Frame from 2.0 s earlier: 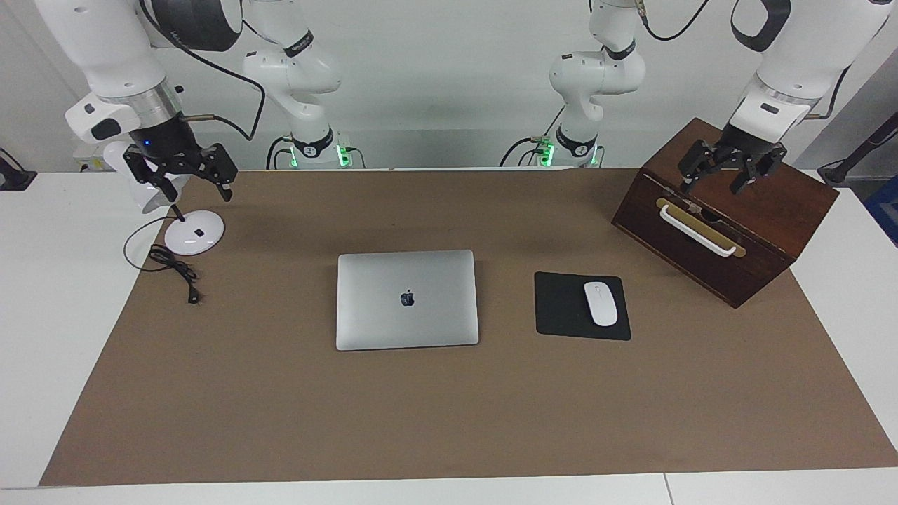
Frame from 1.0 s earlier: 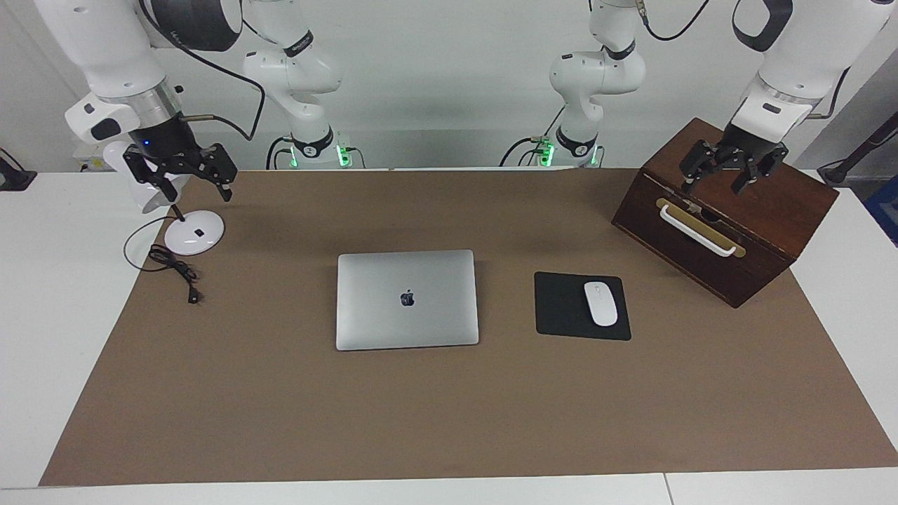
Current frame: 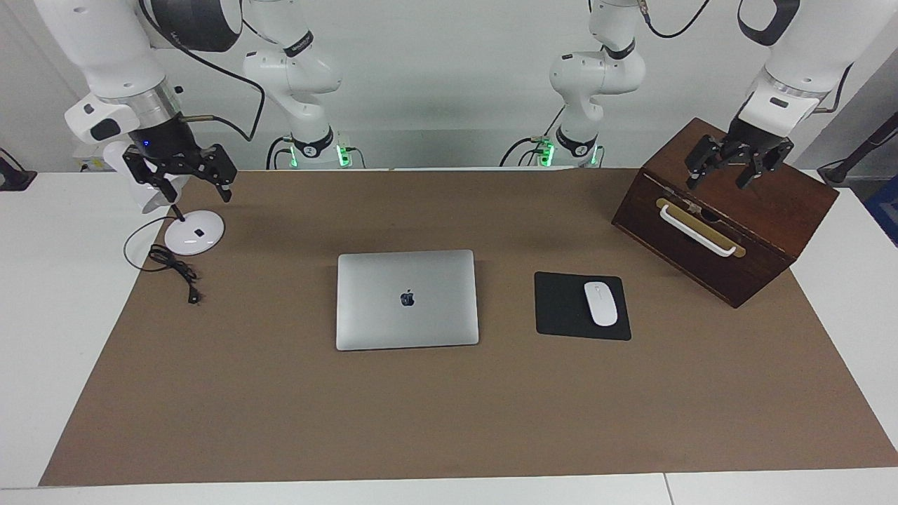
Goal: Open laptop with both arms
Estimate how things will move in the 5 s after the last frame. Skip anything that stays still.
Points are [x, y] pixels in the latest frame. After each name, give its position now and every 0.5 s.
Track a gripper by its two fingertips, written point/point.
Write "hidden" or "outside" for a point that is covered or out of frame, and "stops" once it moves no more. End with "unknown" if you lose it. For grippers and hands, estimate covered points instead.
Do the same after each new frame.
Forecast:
robot's left gripper: [694, 185]/[739, 184] [696, 188]/[732, 185] [710, 193]/[712, 193] [719, 209]/[719, 209] [685, 225]/[685, 225] [620, 229]/[620, 229] [576, 220]/[577, 220] [542, 216]/[542, 216] [515, 218]/[515, 219] [494, 235]/[495, 235] [484, 242]/[485, 242]
robot's right gripper: [175, 199]/[226, 199] [175, 199]/[226, 199] [171, 199]/[222, 199] [169, 200]/[220, 200] [172, 209]/[219, 209] [173, 215]/[220, 215] [228, 238]/[270, 238] [294, 233]/[331, 233] [368, 221]/[399, 219] [391, 224]/[409, 223] [395, 225]/[405, 228]

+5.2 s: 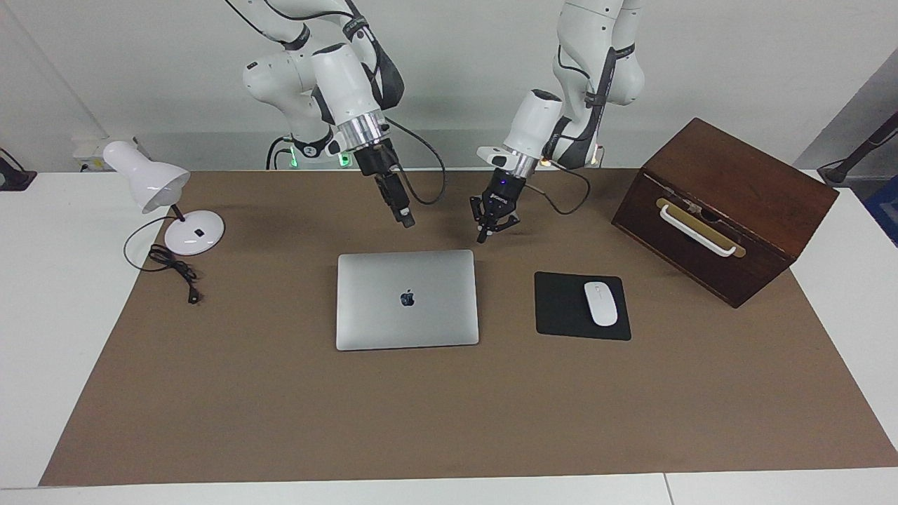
robot's left gripper: [480, 243]/[480, 243] [468, 244]/[468, 244] [461, 246]/[462, 247] [463, 257]/[463, 257] [464, 263]/[464, 263] stops
robot's right gripper: [402, 221]/[410, 226] [405, 231]/[412, 236] [405, 237]/[411, 242] [404, 238]/[410, 243] [403, 240]/[409, 247] [403, 241]/[410, 249] [404, 247]/[411, 255] [405, 249]/[412, 258] stops

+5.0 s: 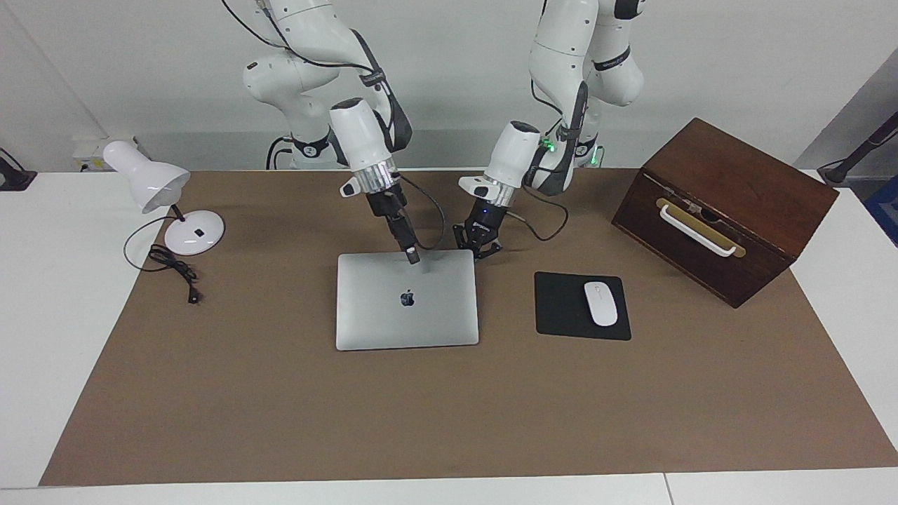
robot's right gripper: [408, 254]/[416, 263] [411, 257]/[418, 265] [412, 258]/[419, 266] [411, 262]/[418, 271] [415, 267]/[423, 279] [423, 267]/[433, 282] [422, 268]/[433, 286] [413, 271]/[423, 291] [409, 276]/[420, 298] [394, 283]/[406, 307] [383, 288]/[395, 313]

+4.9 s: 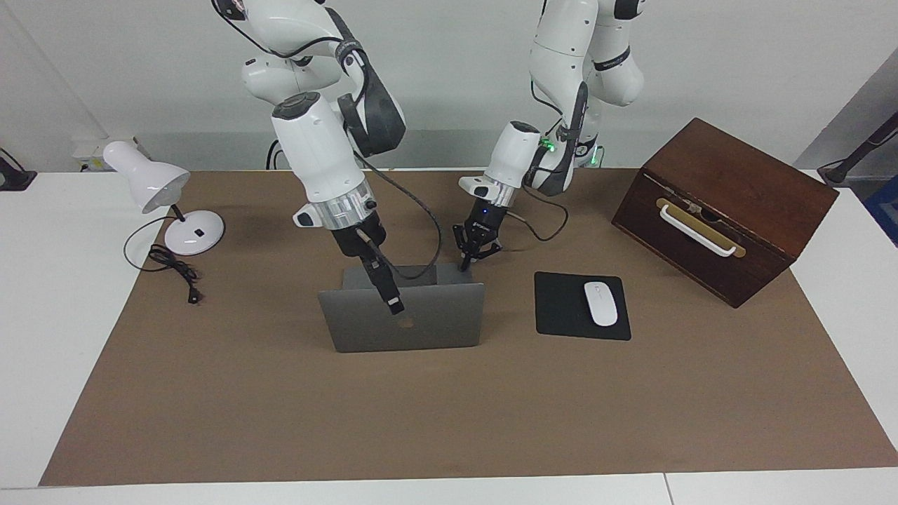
robot's left gripper: [464, 270]/[464, 270] [464, 270]/[464, 270] [464, 270]/[464, 270] [464, 270]/[464, 270] [466, 276]/[467, 276] [471, 279]/[471, 280] [485, 275]/[485, 275] [514, 259]/[514, 259] [566, 232]/[567, 232] [618, 209]/[618, 209] [677, 191]/[677, 191]
robot's right gripper: [385, 287]/[397, 311] [376, 293]/[388, 318] [370, 292]/[384, 316] [338, 292]/[358, 315] [298, 288]/[326, 307] [250, 258]/[289, 269] [192, 219]/[248, 219] [163, 213]/[222, 212] stops

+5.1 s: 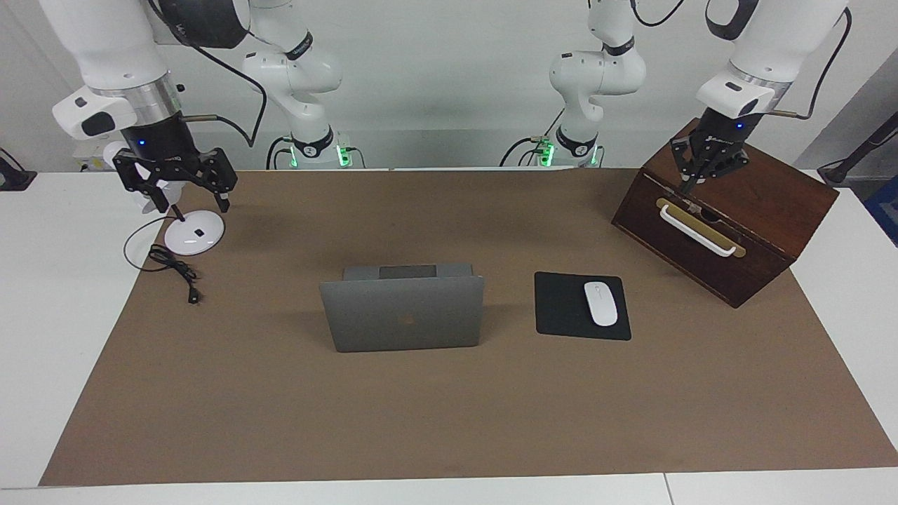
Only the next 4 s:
robot's left gripper: [686, 189]/[687, 189] [692, 181]/[729, 186] [694, 177]/[742, 183] [690, 185]/[738, 190] [694, 192]/[741, 194] [686, 186]/[733, 188] stops
robot's right gripper: [166, 209]/[223, 209] [172, 202]/[228, 202] [176, 197]/[231, 197] [179, 192]/[232, 192] stops

